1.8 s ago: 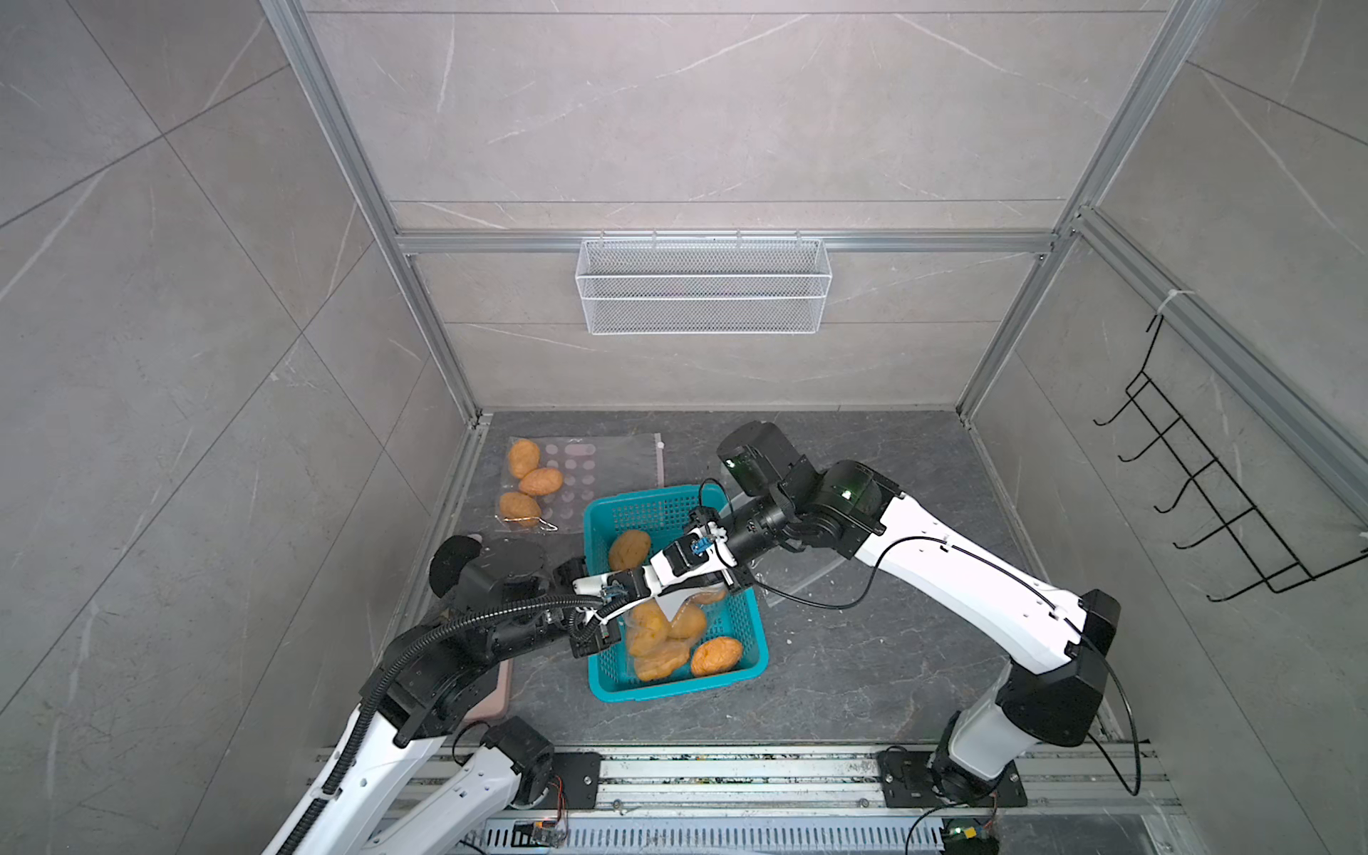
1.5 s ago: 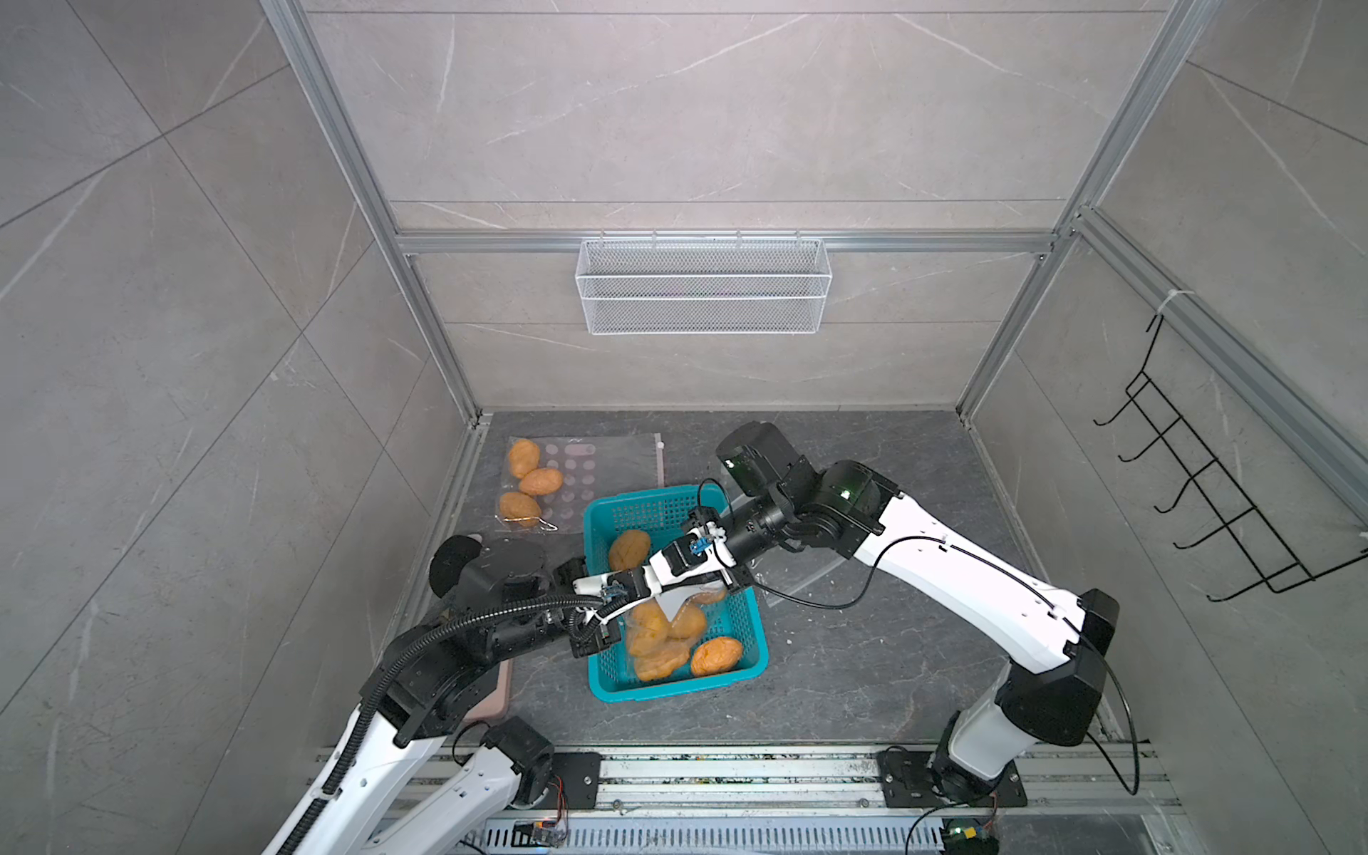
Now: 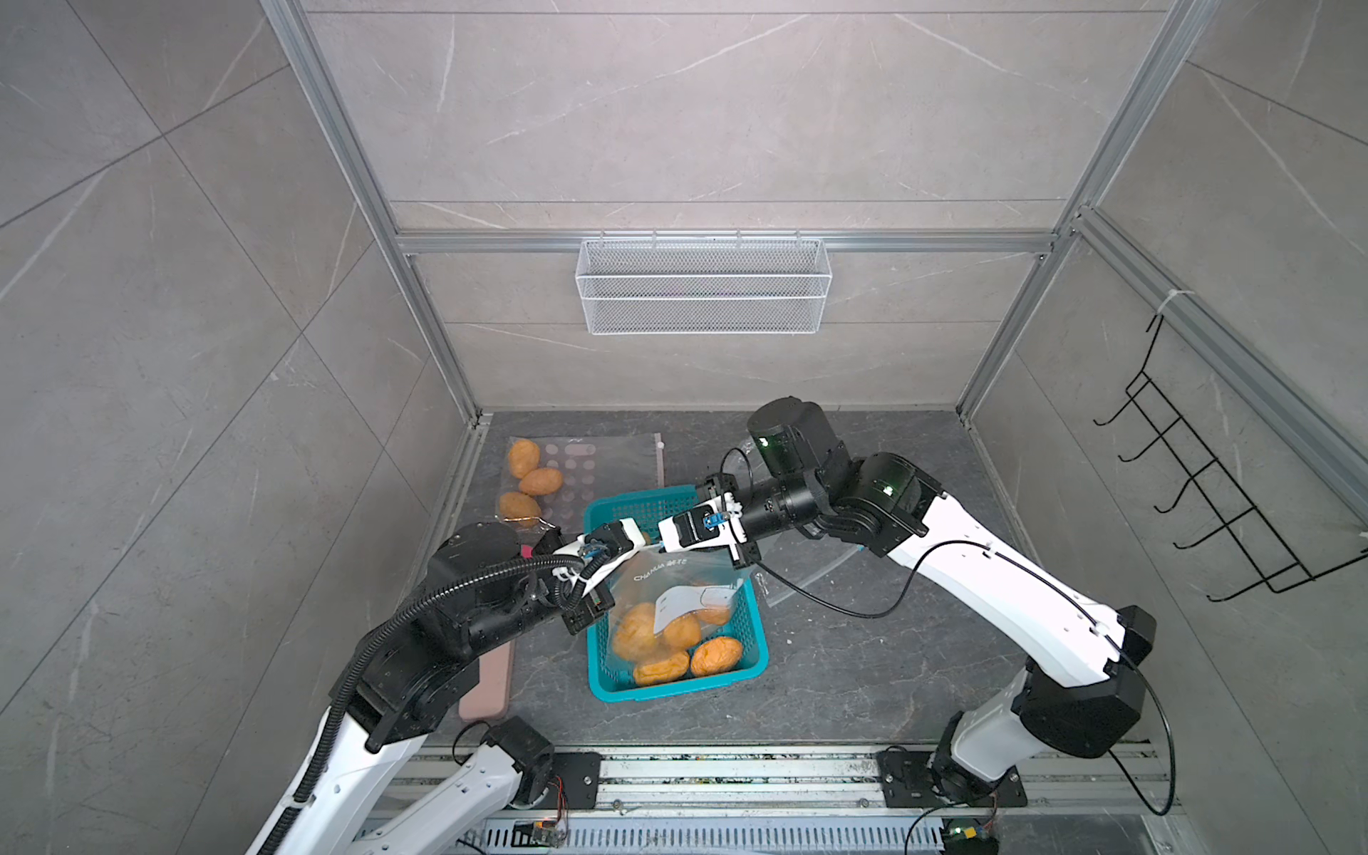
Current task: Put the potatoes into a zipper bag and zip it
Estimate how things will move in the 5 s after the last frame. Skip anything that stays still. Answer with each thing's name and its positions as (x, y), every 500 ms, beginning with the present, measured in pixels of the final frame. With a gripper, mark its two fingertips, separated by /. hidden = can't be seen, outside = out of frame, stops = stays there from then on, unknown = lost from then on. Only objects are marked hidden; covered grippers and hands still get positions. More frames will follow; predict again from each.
clear zipper bag filled with potatoes: (671, 601) (674, 598) (678, 594) (681, 591) (684, 590) (687, 591) (688, 592) (685, 588) (675, 570) (639, 502) (603, 435)
robot's left gripper: (632, 545)/(633, 547) (627, 542)/(629, 544) (626, 541)/(628, 542) (624, 537)/(625, 539) (625, 538)/(626, 540) (625, 538)/(626, 540) (624, 538)/(626, 540) (624, 538)/(626, 540) (618, 533)/(620, 535) (614, 489)/(615, 491) (559, 387)/(561, 388)
robot's right gripper: (662, 547)/(660, 541) (696, 541)/(695, 536) (739, 528)/(738, 522) (762, 531)/(761, 525) (780, 536)/(780, 530) (796, 542)/(796, 537) (802, 545)/(802, 540) (803, 548)/(803, 542) (804, 568)/(806, 517) (807, 549)/(829, 500) (794, 544)/(820, 503)

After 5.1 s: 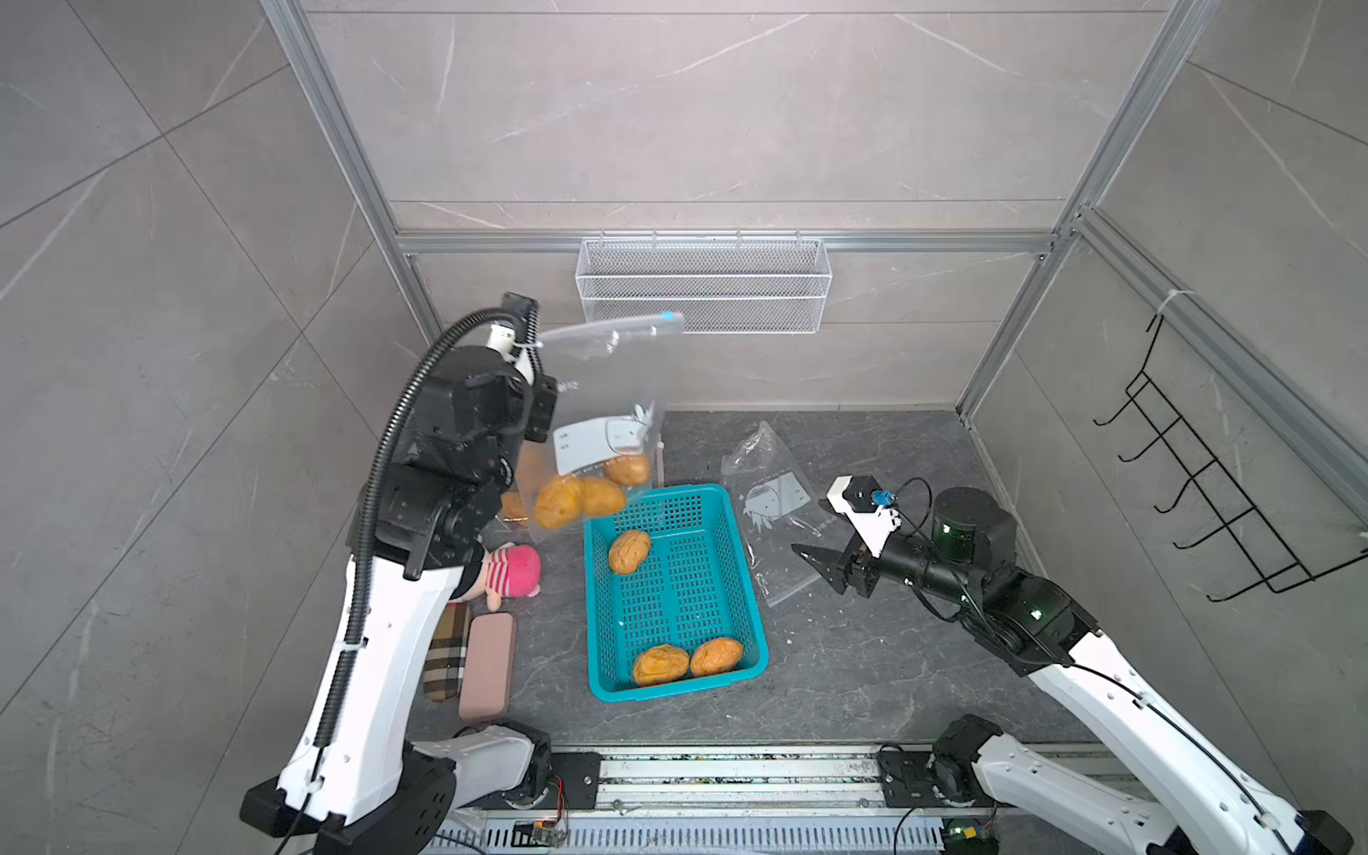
clear zipper bag filled with potatoes: (596, 421) (498, 426) (545, 455) (560, 462) stops
robot's left gripper: (513, 363)/(515, 363) (439, 356)/(441, 356) (611, 437)/(613, 437) (644, 460)/(659, 462) (612, 418)/(653, 417) (584, 537)/(626, 541) (584, 559)/(623, 562) stops
robot's right gripper: (793, 545)/(818, 504) (785, 552)/(808, 514) (781, 555)/(803, 519) (779, 558)/(799, 523) (785, 544)/(813, 523) (830, 555)/(859, 560) (822, 575)/(837, 593) (812, 565)/(821, 580) (809, 557)/(816, 570) (817, 562)/(826, 577) (816, 564)/(825, 580)

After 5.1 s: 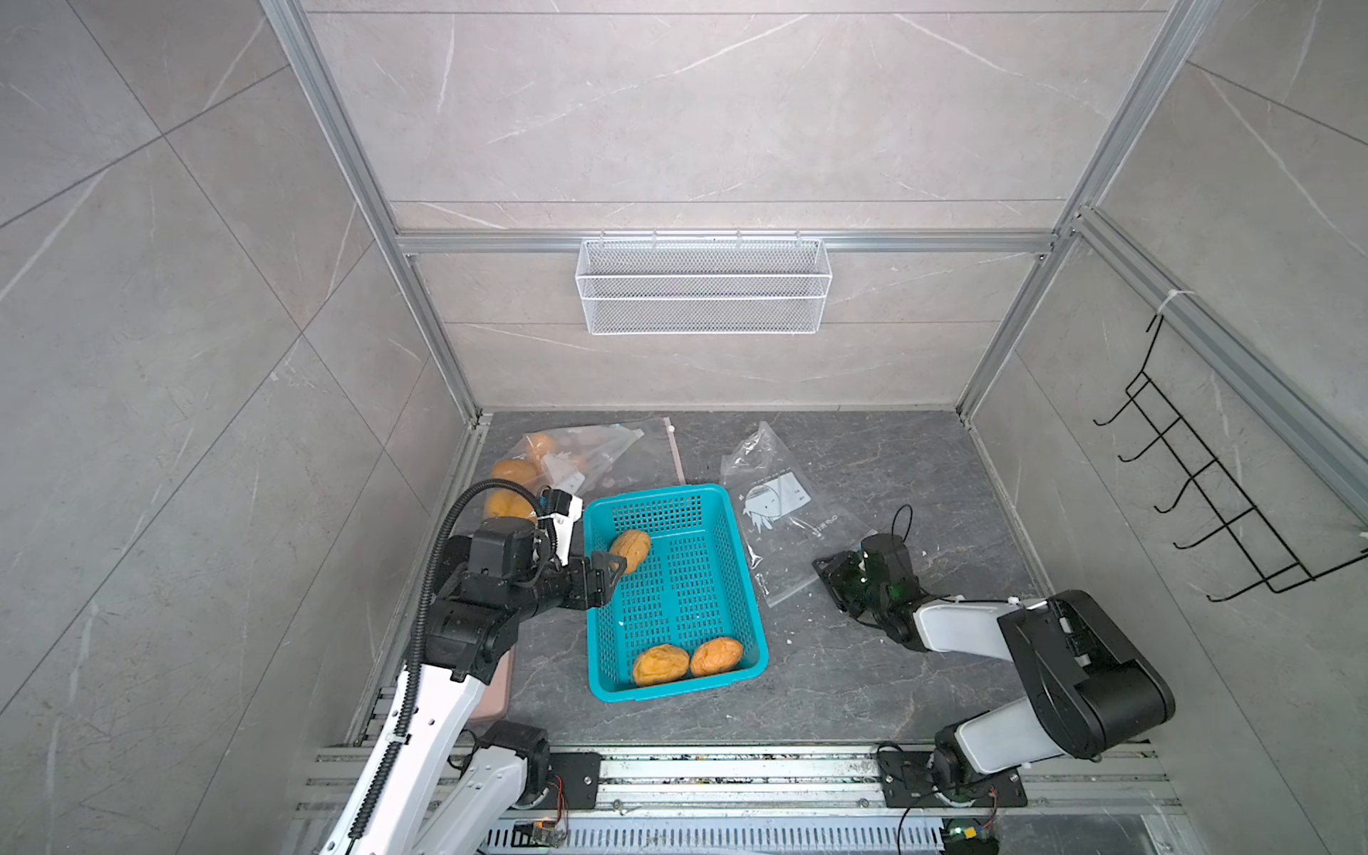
empty clear zipper bag: (787, 513) (784, 509) (778, 498) (776, 493) (771, 483) (773, 486) (774, 487) (769, 479) (763, 470) (758, 461) (750, 451)
robot's right gripper: (814, 563)/(823, 578) (810, 560)/(818, 573) (804, 547)/(809, 560) (800, 541)/(805, 554) (795, 526)/(798, 538) (796, 525)/(799, 539) (811, 531)/(817, 547) (801, 527)/(805, 539) (796, 515)/(799, 526) (788, 506)/(790, 517) (781, 487)/(782, 498)

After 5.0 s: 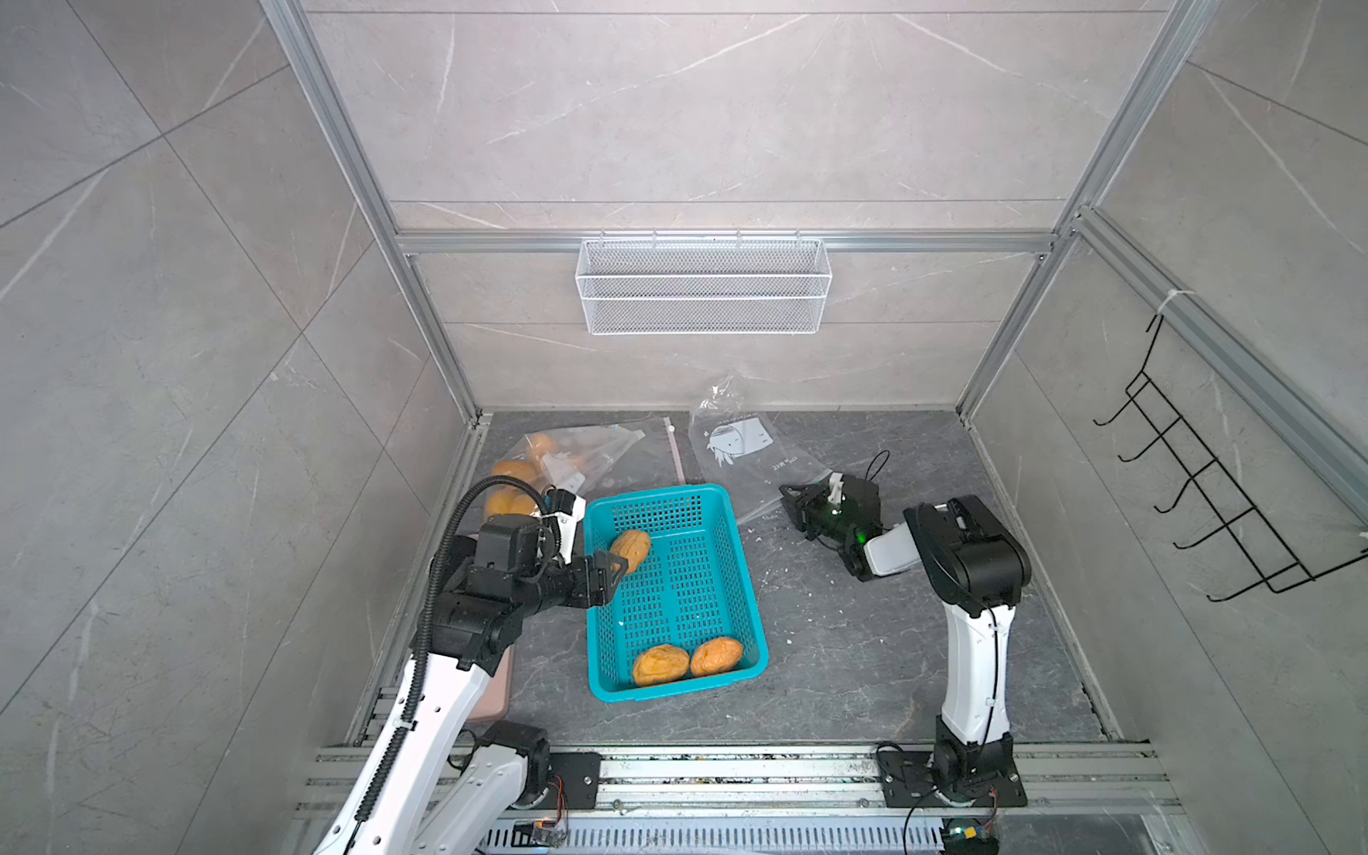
empty clear zipper bag: (750, 451) (748, 449) (742, 449) (755, 442) (764, 437) (732, 447) (714, 450) (700, 448) (686, 431) (669, 428) (673, 436)
robot's left gripper: (586, 562)/(625, 564) (586, 562)/(625, 564) (586, 562)/(625, 565) (586, 562)/(625, 564) (586, 559)/(625, 563) (643, 528)/(676, 538) (655, 493)/(691, 498) (647, 463)/(685, 463) (623, 447)/(663, 448) (655, 459)/(688, 454) (648, 422)/(676, 418)
robot's right gripper: (781, 487)/(782, 498) (776, 481)/(777, 492) (769, 480)/(769, 482) (780, 433)/(780, 433) (762, 405)/(763, 405) (724, 409)/(724, 409) (707, 413)/(707, 414) (695, 417)/(695, 418) (691, 381)/(691, 381) stops

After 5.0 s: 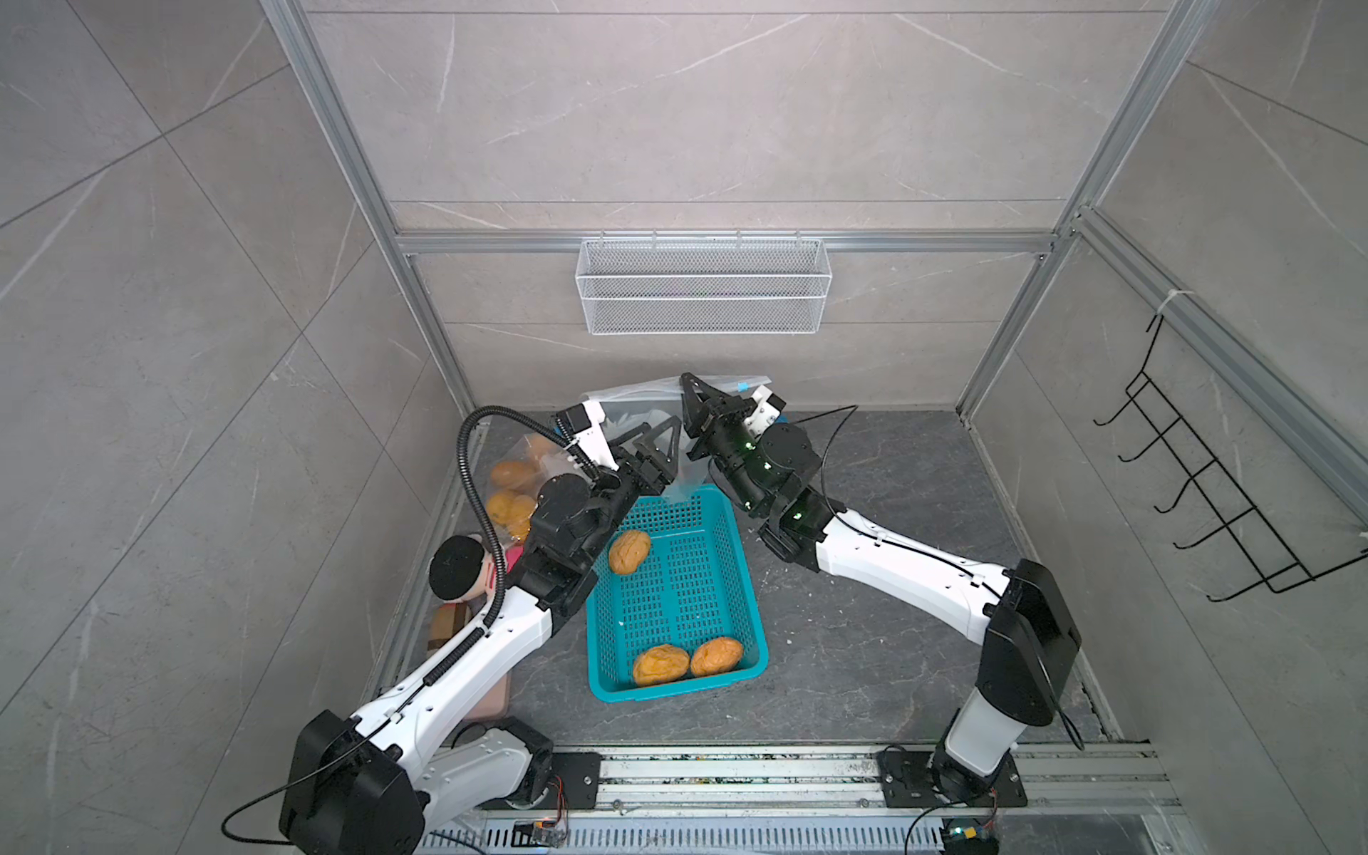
empty clear zipper bag: (673, 436) (673, 436) (667, 441) (665, 444) (665, 442) (667, 442) (665, 442) (657, 442) (640, 442) (609, 448) (556, 447)
robot's left gripper: (649, 424)/(676, 419) (652, 415)/(678, 411) (653, 400)/(676, 398) (652, 397)/(673, 395) (653, 403)/(677, 403) (650, 407)/(675, 406) (654, 404)/(677, 404) (652, 401)/(668, 399) (657, 399)/(660, 398) (655, 419)/(656, 419) (616, 441)/(618, 441)
robot's right gripper: (683, 376)/(683, 376) (684, 374)/(683, 375) (681, 379)/(681, 380) (680, 383)/(680, 384) (681, 382)/(680, 383) (681, 382)/(681, 383) (680, 383)/(680, 384) (679, 387)/(679, 387) (680, 391)/(679, 392) (701, 380)/(686, 406) (721, 366)/(728, 386)

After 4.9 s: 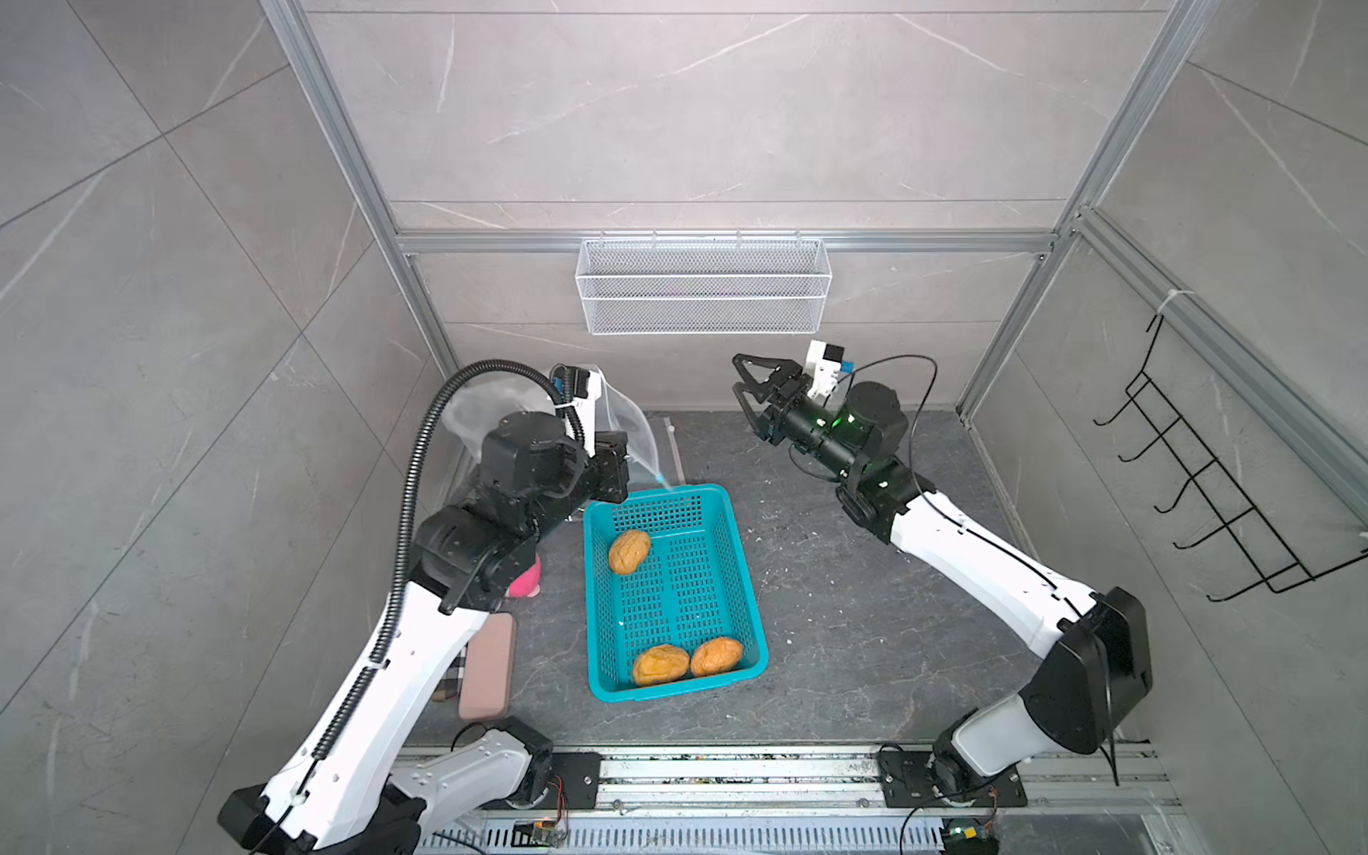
empty clear zipper bag: (551, 434) (584, 534) (594, 561) stops
robot's left gripper: (622, 437)/(624, 437) (614, 524)/(616, 525) (621, 554)/(622, 555) (610, 555)/(612, 556) (600, 563)/(620, 570) (605, 559)/(636, 566) (614, 538)/(641, 543) (613, 551)/(633, 554) (610, 552)/(628, 554) (603, 553)/(621, 554) (608, 566)/(622, 567)
robot's right gripper: (733, 359)/(733, 385) (646, 515)/(666, 490) (633, 528)/(645, 518) (645, 536)/(647, 536) (628, 534)/(629, 534) stops

